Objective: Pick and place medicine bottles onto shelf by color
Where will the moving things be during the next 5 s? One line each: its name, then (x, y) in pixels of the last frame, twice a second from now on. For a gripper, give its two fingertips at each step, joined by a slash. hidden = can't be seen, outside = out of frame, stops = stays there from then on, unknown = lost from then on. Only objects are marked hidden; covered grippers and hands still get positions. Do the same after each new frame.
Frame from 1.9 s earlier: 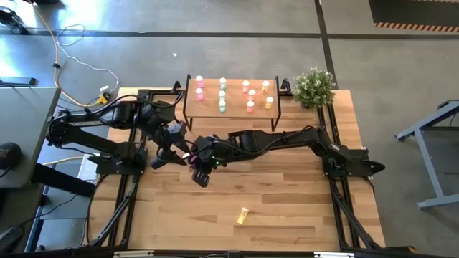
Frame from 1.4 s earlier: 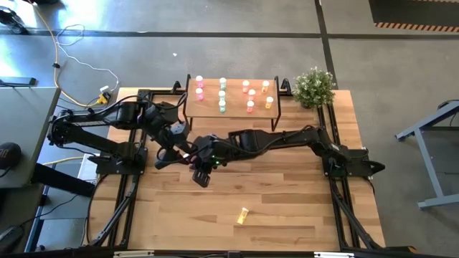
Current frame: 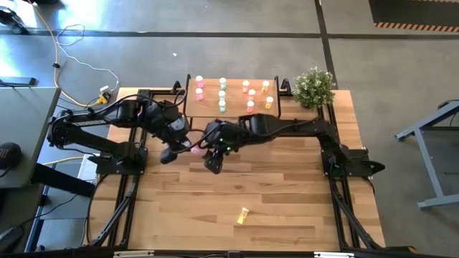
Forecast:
pink medicine bottle: (193, 148) (191, 123) (195, 113) hidden hidden hidden hidden hidden hidden hidden hidden
robot's left gripper: (191, 146)/(190, 151) (189, 121)/(190, 125) (191, 108)/(192, 113) (197, 105)/(198, 110) (194, 105)/(195, 109) (197, 105)/(197, 109) (198, 105)/(199, 109) (198, 105)/(199, 109) (196, 100)/(197, 108) (196, 100)/(197, 109) (197, 93)/(199, 102)
robot's right gripper: (203, 157)/(207, 149) (220, 126)/(224, 116) (232, 109)/(237, 100) (235, 105)/(241, 96) (235, 105)/(241, 96) (236, 104)/(242, 95) (236, 104)/(242, 95) (236, 103)/(241, 94) (235, 103)/(242, 95) (235, 103)/(242, 95) (237, 111)/(243, 102)

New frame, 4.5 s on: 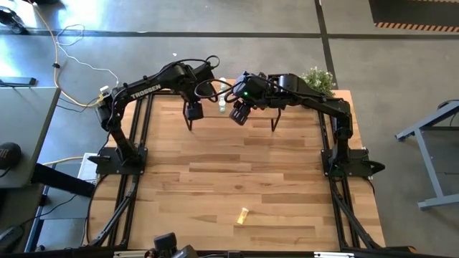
robot's left gripper: (196, 100)/(197, 109) (197, 93)/(199, 102) (199, 100)/(202, 109) (196, 126)/(198, 134) (191, 137)/(192, 147) (187, 141)/(186, 151) (188, 152)/(188, 162) (196, 156)/(198, 165) (187, 141)/(189, 151) (183, 137)/(185, 146) (183, 138)/(184, 147)
robot's right gripper: (235, 103)/(242, 95) (237, 111)/(243, 102) (245, 129)/(251, 120) (248, 158)/(254, 149) (248, 174)/(258, 170) (250, 189)/(261, 189) (250, 185)/(261, 183) (245, 175)/(255, 172) (239, 199)/(249, 198) (236, 216)/(246, 216) (238, 220)/(247, 221)

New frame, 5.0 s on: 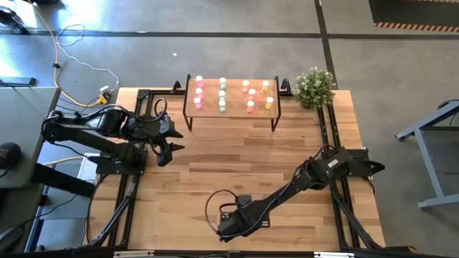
yellow medicine bottle: hidden hidden hidden hidden (196, 207) (181, 193) (174, 175) (177, 161) (177, 155) (177, 151) (179, 150)
robot's left gripper: (183, 138)/(184, 147) (183, 138)/(184, 147) (183, 137)/(184, 147) (178, 149)/(177, 159) (171, 164)/(167, 173) (168, 169)/(163, 178) (173, 168)/(167, 177) (182, 158)/(174, 169) (187, 150)/(180, 161) (188, 150)/(182, 159) (187, 152)/(183, 158)
robot's right gripper: (238, 220)/(247, 221) (237, 222)/(246, 222) (239, 221)/(245, 222) (229, 226)/(233, 225) (201, 220)/(205, 218) (181, 204)/(184, 200) (174, 183)/(177, 178) (178, 167)/(181, 162) (178, 159)/(181, 154) stops

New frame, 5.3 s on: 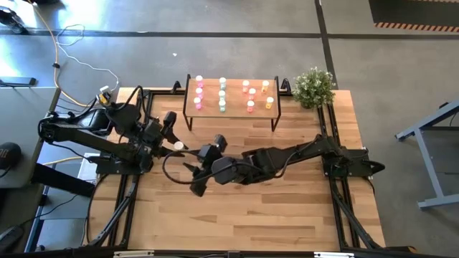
yellow medicine bottle: (180, 150) (192, 147) (206, 145) (212, 144) (213, 143) (214, 143) (222, 138) (238, 126) (263, 105) (270, 105) (271, 108)
robot's left gripper: (188, 150)/(186, 155) (198, 149)/(196, 154) (213, 147)/(211, 153) (218, 146)/(217, 151) (220, 144)/(219, 150) (221, 145)/(220, 151) (221, 141)/(220, 153) (219, 132)/(219, 146) (219, 130)/(219, 145) (216, 115)/(219, 129) (211, 95)/(217, 107)
robot's right gripper: (184, 163)/(190, 152) (200, 154)/(205, 142) (204, 148)/(207, 137) (208, 149)/(211, 138) (210, 145)/(211, 138) (211, 145)/(212, 139) (215, 145)/(217, 139) (232, 128)/(233, 121) (259, 106)/(261, 101) (266, 102)/(270, 98) (266, 106)/(270, 103)

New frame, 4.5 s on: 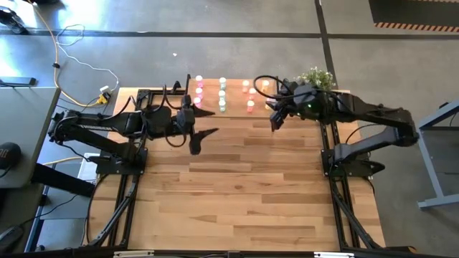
robot's left gripper: (216, 115)/(219, 129) (211, 95)/(217, 107) (211, 93)/(217, 105) (211, 93)/(217, 105) (211, 93)/(216, 105) (210, 89)/(215, 101) stops
robot's right gripper: (266, 102)/(270, 98) (266, 106)/(270, 103) (266, 110)/(270, 107) (265, 110)/(268, 107) (265, 108)/(268, 105) (266, 105)/(270, 102) stops

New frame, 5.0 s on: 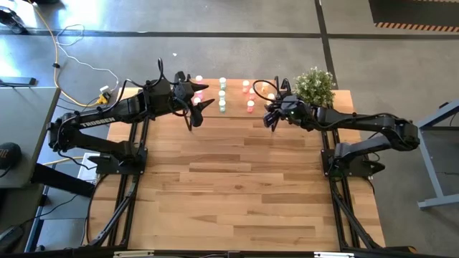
robot's left gripper: (209, 87)/(214, 99) (209, 87)/(214, 99) (206, 80)/(211, 91) (199, 71)/(206, 81) (192, 64)/(201, 73) (189, 61)/(198, 70) stops
robot's right gripper: (265, 105)/(270, 102) (264, 94)/(271, 90) (278, 69)/(285, 65) (276, 70)/(281, 64) (256, 78)/(259, 75) (255, 87)/(255, 86) (256, 89)/(256, 89) (258, 89)/(258, 89) (254, 84)/(254, 84) (256, 81)/(256, 81) (256, 86)/(256, 86)

